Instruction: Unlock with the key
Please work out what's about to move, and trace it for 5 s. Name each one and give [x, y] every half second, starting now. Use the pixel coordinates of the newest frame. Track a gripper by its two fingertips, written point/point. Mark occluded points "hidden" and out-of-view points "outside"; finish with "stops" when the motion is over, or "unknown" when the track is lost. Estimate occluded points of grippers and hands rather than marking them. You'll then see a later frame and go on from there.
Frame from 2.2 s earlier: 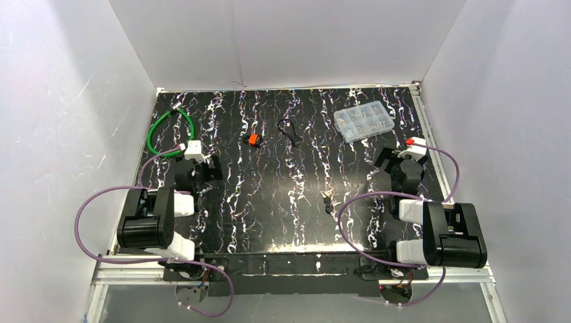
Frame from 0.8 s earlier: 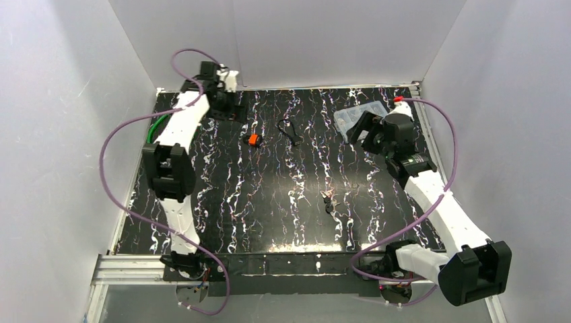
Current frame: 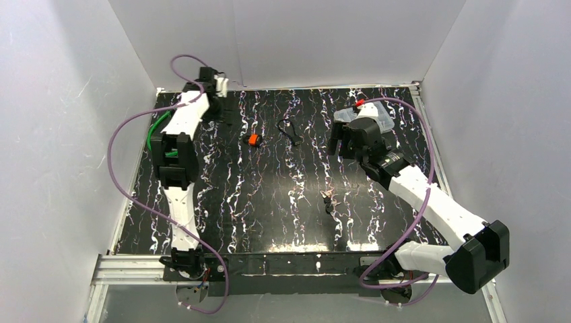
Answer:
green cable lock: [171, 132] [171, 132] [172, 131] [175, 131] [185, 139] [202, 155] [219, 172] stops
robot's left gripper: [207, 124]/[228, 126] [162, 127]/[184, 125] [176, 139]/[193, 140] [187, 144]/[200, 147] [197, 146]/[201, 147] [229, 169]/[231, 171] [228, 166]/[246, 175] [242, 128]/[261, 137] [243, 138]/[260, 146] [248, 137]/[265, 144] [256, 146]/[264, 150]
robot's right gripper: [330, 142]/[353, 144] [331, 146]/[353, 147] [331, 146]/[351, 148] [332, 146]/[350, 147] [336, 145]/[351, 146] [341, 148]/[355, 149] [342, 150]/[357, 151] stops

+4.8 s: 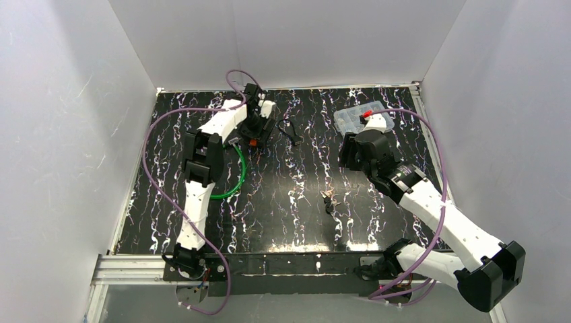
orange padlock: [253, 142] [262, 160] [275, 186] [279, 192] stops
small black cable lock: [288, 132] [288, 132] [288, 132] [288, 132] [288, 132] [288, 132] [288, 132] [289, 137] [289, 152] [283, 169] [283, 172]
robot's left gripper: [251, 142]/[264, 148] [262, 163]/[271, 168] [272, 188]/[285, 195] [262, 180]/[282, 188] [229, 151]/[250, 153] [222, 153]/[243, 156] [222, 152]/[243, 155] [221, 150]/[242, 153] [218, 154]/[240, 158] [217, 160]/[238, 165] [215, 165]/[236, 171]
robot's right gripper: [340, 153]/[355, 154] [341, 153]/[356, 154] [342, 154]/[357, 156] [337, 156]/[352, 156] [297, 127]/[313, 127] [288, 127]/[303, 126] [292, 136]/[304, 136] [294, 140]/[302, 140] [290, 175]/[299, 173] [282, 165]/[297, 163] [278, 183]/[293, 179]

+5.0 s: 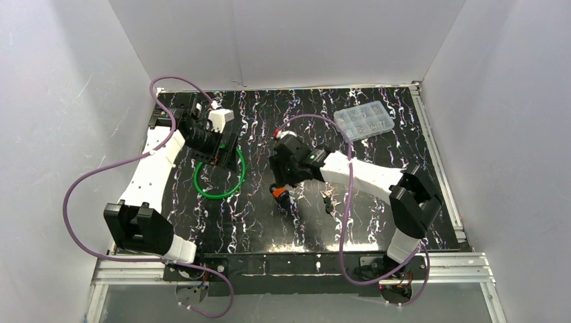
orange padlock: [279, 192] hidden hidden hidden hidden hidden [267, 182] [266, 183] [267, 184] [266, 188] [266, 190]
robot's left gripper: [215, 164]/[236, 171] [213, 167]/[235, 173] [214, 167]/[235, 174] [215, 166]/[235, 175] [224, 169]/[238, 184] [246, 170]/[251, 180] [255, 171]/[258, 180] [261, 177]/[262, 179] [261, 179]/[262, 180] [259, 185]/[258, 186] [258, 184]/[258, 185]
robot's right gripper: [278, 183]/[293, 178] [274, 194]/[289, 189] [273, 196]/[287, 190] [280, 198]/[291, 194] [278, 192]/[288, 185] [275, 188]/[285, 177] [263, 185]/[274, 173] [262, 186]/[273, 173] [266, 187]/[277, 174] [279, 190]/[287, 176] [301, 180]/[315, 173]

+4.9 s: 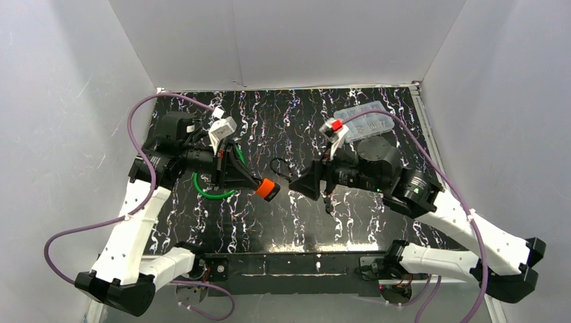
orange padlock: [267, 189] [265, 193] [261, 204] [260, 205] [260, 205] [262, 205] [259, 209] [264, 214] stops
black-headed keys on a ring: [328, 203] hidden [328, 206] [328, 209] [324, 210] [325, 198] [318, 202] [305, 206] [293, 202] [287, 199] [286, 197]
robot's left gripper: [258, 184]/[258, 185] [257, 188]/[257, 189] [252, 201]/[252, 202] [252, 201]/[252, 202] [252, 200]/[252, 201] [254, 200]/[254, 202] [254, 206]/[254, 207] [258, 206]/[260, 214] [267, 176]/[270, 205] [281, 184]/[279, 209] [285, 194]/[283, 208]
robot's right gripper: [289, 184]/[300, 173] [323, 207]/[336, 206] [326, 206]/[336, 206] [325, 205]/[331, 205] [327, 204]/[327, 204] [328, 193]/[328, 193] [321, 197]/[321, 197] [309, 201]/[309, 201] [298, 198]/[298, 198] [289, 192]/[289, 192] [288, 189]/[288, 189]

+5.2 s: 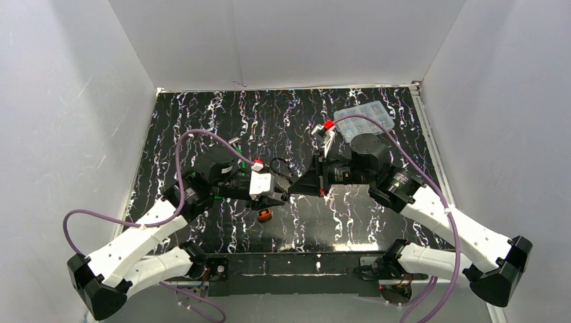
black-headed keys on a ring: [285, 196] [288, 196] [288, 200] [285, 206] [281, 206] [277, 208] [279, 206] [284, 202] [282, 202] [286, 196] [290, 190]
robot's left gripper: [286, 193]/[285, 203] [285, 198]/[285, 199] [277, 198]/[277, 199] [276, 205]/[275, 206] [278, 209]/[277, 210] [277, 209]/[276, 210] [275, 200]/[272, 217] [276, 191]/[275, 210] [282, 191]/[281, 204] [282, 199]/[282, 200] [279, 186]/[279, 187]
robot's right gripper: [288, 189]/[288, 189] [289, 189]/[289, 189] [299, 194]/[299, 193] [295, 190]/[302, 182] [279, 211]/[284, 193] [278, 204]/[278, 204] [286, 207]/[286, 207] [287, 199]/[287, 199] [285, 198]/[285, 198] [285, 195]/[285, 195] [294, 213]/[301, 193]

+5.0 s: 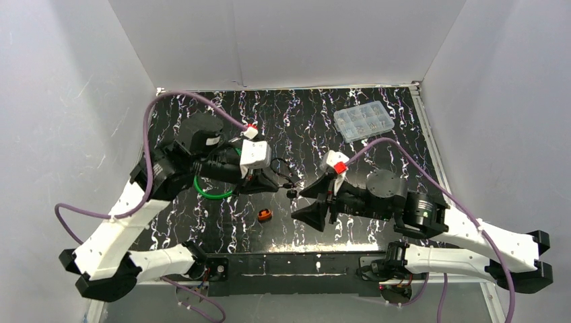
black-headed keys on a ring: [290, 190] [285, 190] [279, 191] [276, 192] [273, 192] [277, 193] [284, 193] stops
robot's left gripper: [279, 187]/[278, 189] [273, 186]/[273, 187] [270, 191]/[270, 193] [269, 192]/[269, 193] [268, 192]/[268, 193] [270, 186]/[270, 189] [270, 181]/[270, 194] [285, 177]/[287, 197] [288, 188]/[288, 197] [284, 192]/[284, 193] [278, 189]/[278, 190]
robot's right gripper: [292, 213]/[299, 193] [295, 196]/[306, 171] [271, 194]/[280, 173] [271, 191]/[277, 177] [272, 189]/[272, 189] [282, 190]/[283, 188] [294, 190]/[295, 188] [287, 190]/[288, 188] [284, 188]/[285, 186] [285, 189]/[286, 187] [289, 201]/[294, 191]

